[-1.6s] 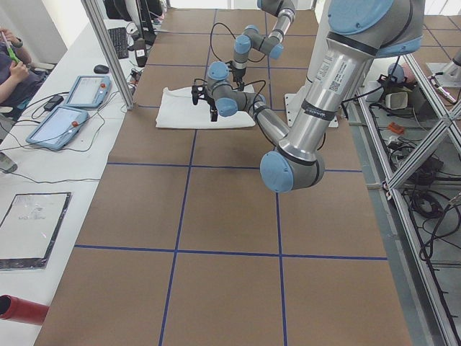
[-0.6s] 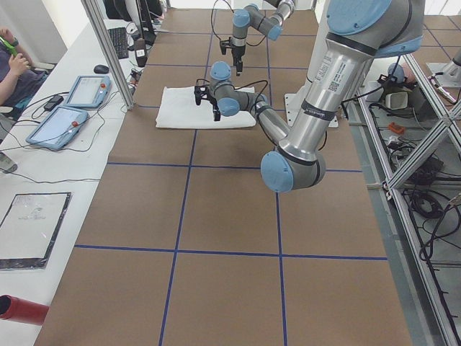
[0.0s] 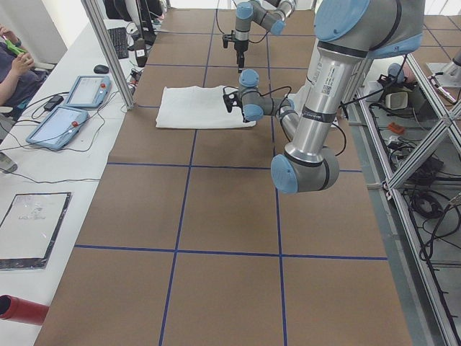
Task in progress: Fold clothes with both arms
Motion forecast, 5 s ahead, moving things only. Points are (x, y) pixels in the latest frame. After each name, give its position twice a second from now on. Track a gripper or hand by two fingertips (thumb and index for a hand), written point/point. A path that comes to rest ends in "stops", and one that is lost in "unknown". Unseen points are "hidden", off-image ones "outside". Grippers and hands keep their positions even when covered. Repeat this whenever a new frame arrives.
reacher stick with green handle: (7, 43) (6, 43) (5, 42) (4, 42) (3, 41) (2, 40) (2, 43) (1, 45) hidden hidden (12, 20)
hand on the left: (21, 54)/(30, 54) (22, 54)/(31, 56) (22, 55)/(32, 58) (22, 54)/(32, 59) (17, 50)/(27, 55) (13, 47)/(23, 51) (11, 45)/(21, 49) (8, 42)/(17, 46) (5, 37)/(12, 43) outside outside
hand on the right: (4, 34)/(1, 28) (3, 35)/(0, 29) (2, 36)/(0, 31) (1, 37)/(0, 32) (2, 36)/(0, 30) (2, 35)/(0, 29) (3, 30)/(1, 25) (3, 27)/(0, 21) stops
robot's left gripper: (243, 121)/(238, 107) (252, 127)/(246, 113) (254, 129)/(248, 116) (253, 128)/(248, 117) (253, 127)/(249, 117) (252, 127)/(248, 118) (251, 126)/(248, 119) (250, 122)/(250, 121) stops
robot's right gripper: (241, 74)/(239, 65) (241, 74)/(240, 66) (241, 74)/(240, 65) (241, 73)/(240, 65) (241, 73)/(240, 65) (241, 73)/(240, 65) (241, 73)/(240, 65) (241, 74)/(241, 66) (245, 81)/(249, 73) (243, 89)/(251, 82) (243, 92)/(252, 84)

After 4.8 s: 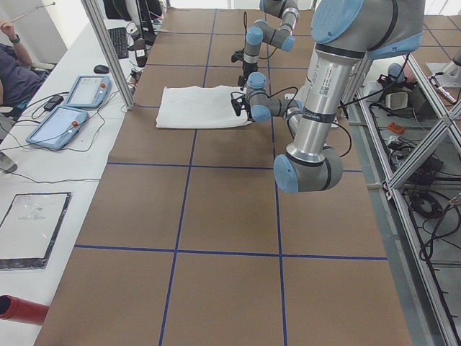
white cloth: (206, 108) (206, 108) (206, 108) (206, 108) (206, 108) (206, 108) (206, 108) (208, 108) (220, 109) (232, 109) (229, 110)
robot's left gripper: (249, 120)/(249, 120) (249, 120)/(249, 120) (249, 120)/(248, 119) (248, 120)/(248, 120) (248, 120)/(248, 119) (248, 120)/(248, 120) (248, 120)/(248, 120) (248, 117)/(248, 117) (258, 104)/(258, 103) (277, 94)/(277, 94) (275, 95)/(274, 94)
robot's right gripper: (243, 91)/(252, 84) (245, 94)/(253, 86) (249, 97)/(258, 88) (250, 98)/(258, 89) (250, 98)/(257, 90) (250, 98)/(257, 91) (251, 96)/(251, 95) (248, 96)/(249, 95) (257, 89)/(258, 88) (272, 81)/(273, 81) (263, 79)/(263, 79)

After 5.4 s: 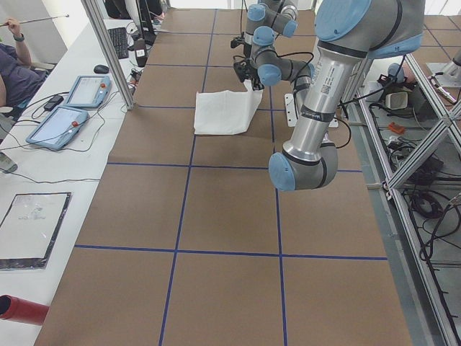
white cloth: (226, 111) (224, 111) (222, 112) (220, 112) stops
reacher stick with green handle: (19, 22) (18, 22) (18, 21) (17, 21) (13, 21) (19, 21) (28, 20) (19, 16) (31, 21) (33, 21) (26, 19)
hand on the left: outside outside outside outside outside (3, 40)/(7, 44) (2, 35)/(7, 38) (7, 43)/(16, 48) outside outside outside
hand on the right: (9, 25)/(8, 20) (8, 25)/(7, 20) (8, 25)/(7, 20) (8, 25)/(7, 20) (9, 24)/(7, 19) (11, 22)/(8, 18) (14, 22)/(11, 17) stops
robot's left gripper: (256, 90)/(256, 90) (236, 97)/(235, 96) (222, 102)/(221, 102) (213, 112)/(213, 112) (209, 113)/(208, 112) (206, 116)/(205, 112) (201, 122)/(195, 109) (193, 127)/(188, 112) (177, 147)/(180, 131) (158, 189)/(170, 172) (155, 207)/(169, 189)
robot's right gripper: (249, 80)/(249, 79) (233, 77)/(234, 77) (219, 85)/(220, 84) (213, 87)/(214, 86) (211, 88)/(211, 87) (209, 89)/(209, 88) (203, 91)/(210, 86) (202, 87)/(209, 80) (199, 56)/(202, 47) (206, 25)/(204, 17) (217, 18)/(214, 11)

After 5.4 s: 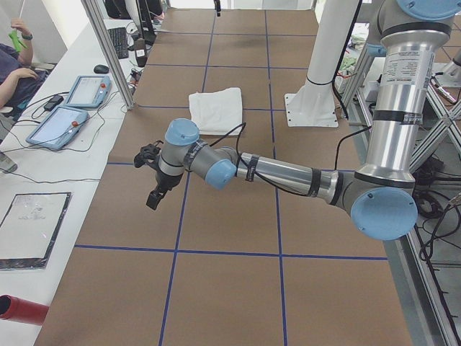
reacher stick with green handle: (19, 18) (19, 24) (18, 30) (20, 37) (22, 42) (24, 46) (27, 49) stops
hand on the right: (14, 27)/(11, 23) (14, 28)/(12, 24) (16, 31)/(17, 27) (22, 37)/(31, 35) (27, 42)/(39, 41) (30, 45)/(42, 45) (34, 49)/(45, 49) (41, 52)/(53, 51) (47, 52)/(58, 51) (50, 52)/(62, 50) (54, 52)/(65, 49)
robot's left gripper: (156, 217)/(170, 199) (174, 235)/(184, 213) (192, 255)/(202, 231) (203, 261)/(212, 236) (204, 260)/(212, 235) (204, 260)/(212, 235) (206, 258)/(212, 232) stops
robot's right gripper: (222, 16)/(221, 10) (224, 10)/(225, 5) (230, 7)/(232, 3) (233, 6)/(236, 2) (232, 5)/(234, 0) stops

